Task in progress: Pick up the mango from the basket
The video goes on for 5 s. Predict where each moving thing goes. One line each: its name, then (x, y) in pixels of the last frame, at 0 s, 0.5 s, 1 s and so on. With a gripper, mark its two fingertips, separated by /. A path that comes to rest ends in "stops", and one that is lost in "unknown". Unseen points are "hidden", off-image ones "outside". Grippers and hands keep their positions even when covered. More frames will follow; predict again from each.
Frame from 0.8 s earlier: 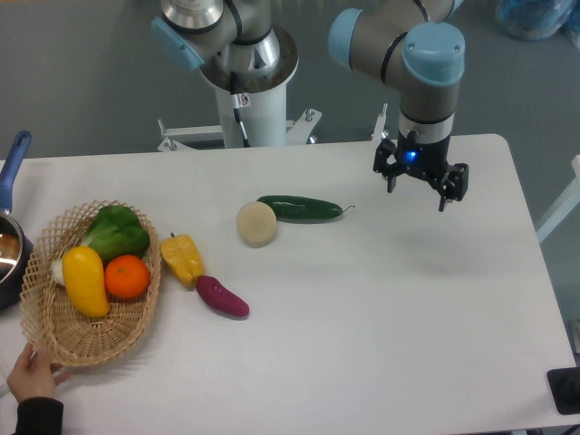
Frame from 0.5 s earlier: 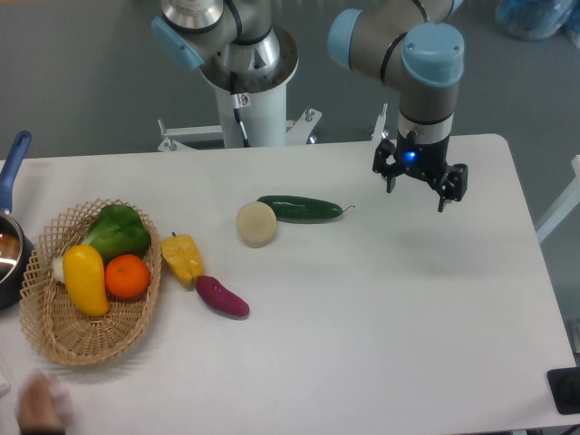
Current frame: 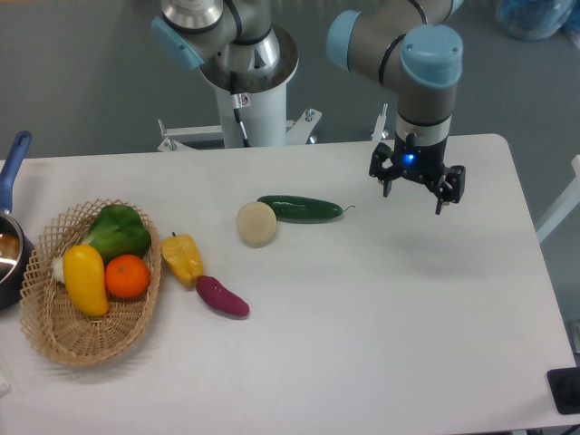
yellow mango: (86, 281) (86, 281) (86, 281) (86, 281) (86, 281) (86, 281) (86, 281) (86, 281) (82, 280) (106, 275) (142, 269)
gripper: (436, 210)/(388, 195) (425, 220)/(375, 207) (355, 234)/(303, 226) (233, 254)/(178, 247) (125, 273)/(68, 268) (90, 264)/(37, 258) (99, 263)/(47, 260) (106, 265)/(57, 263) (83, 267)/(79, 267) (80, 258)/(80, 258) (198, 249)/(198, 249)

